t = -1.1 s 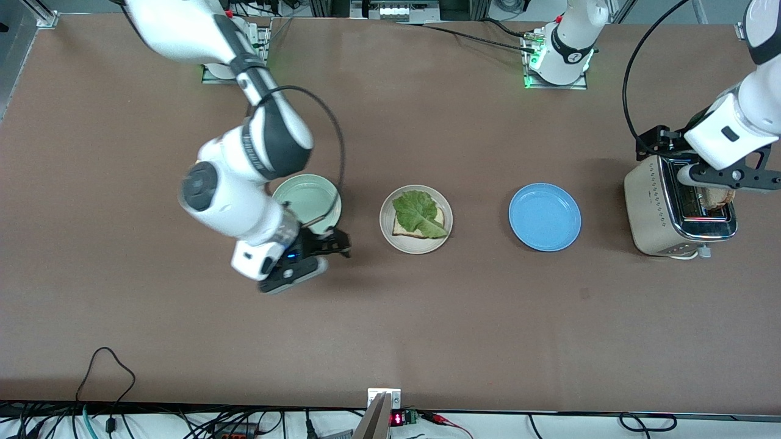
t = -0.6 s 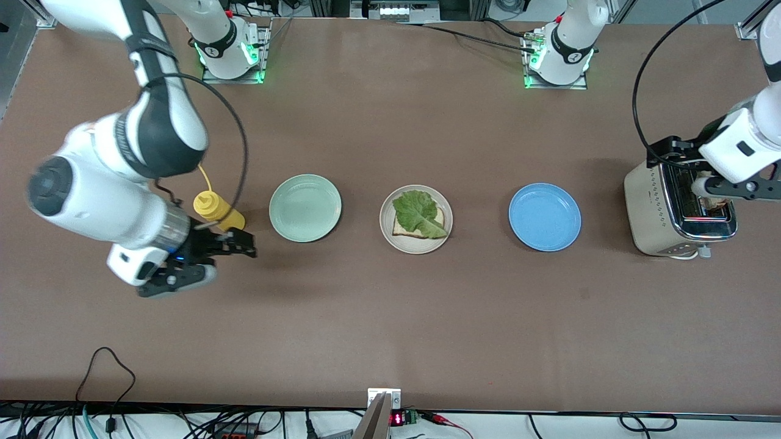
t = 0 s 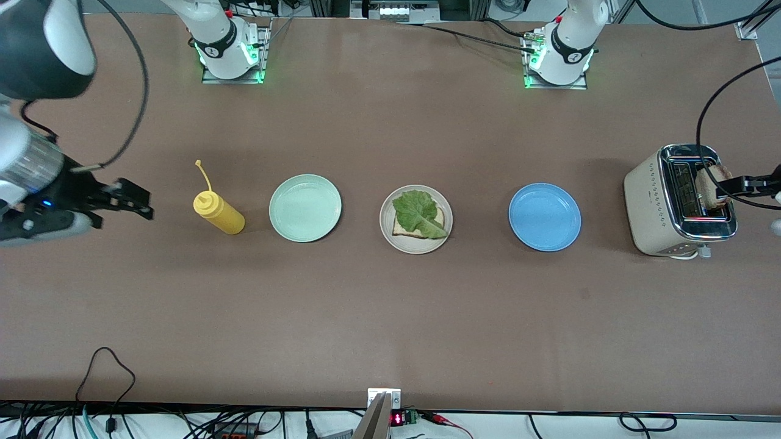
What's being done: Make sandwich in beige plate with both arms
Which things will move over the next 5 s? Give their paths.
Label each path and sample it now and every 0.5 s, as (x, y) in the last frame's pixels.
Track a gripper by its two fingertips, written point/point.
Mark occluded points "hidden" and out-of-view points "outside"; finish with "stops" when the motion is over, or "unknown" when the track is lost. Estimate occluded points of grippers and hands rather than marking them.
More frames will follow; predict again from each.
slice of toast: (714, 185) (714, 185) (714, 185) (712, 183) (724, 168) (680, 175) (594, 180) (495, 184) (438, 193) (417, 203) (413, 208)
robot's left gripper: (717, 193)/(768, 193) (726, 199)/(769, 203) (705, 193)/(736, 197) (717, 184)/(723, 185) (740, 163)/(744, 164) (698, 166)/(702, 167) (608, 170)/(612, 172) (506, 176)/(508, 179) (448, 199)/(449, 201) (433, 206)/(434, 208) (428, 210)/(429, 212)
robot's right gripper: (105, 225)/(152, 217) (81, 186)/(130, 184) (88, 159)/(139, 159) (62, 151)/(113, 153) (54, 158)/(107, 158) (58, 161)/(110, 161) stops

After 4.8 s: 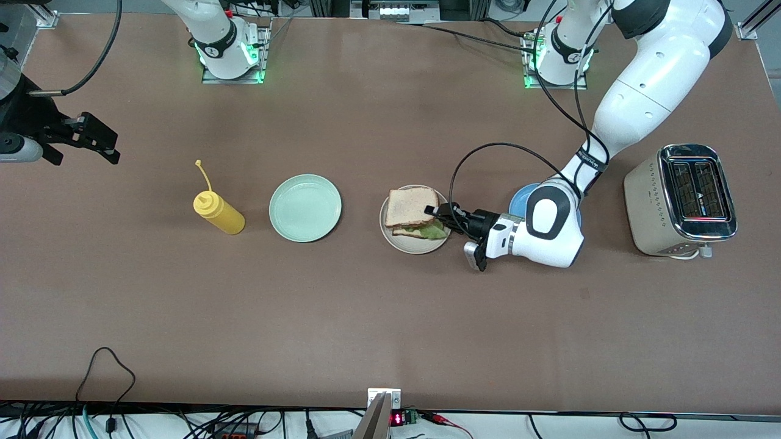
robot's left gripper: (425, 209)/(426, 211) (432, 212)/(434, 214) (440, 209)/(449, 224) (452, 209)/(466, 232) (482, 202)/(506, 226) (563, 183)/(599, 206) (627, 170)/(674, 186) (650, 154)/(700, 160) (639, 150)/(689, 156) stops

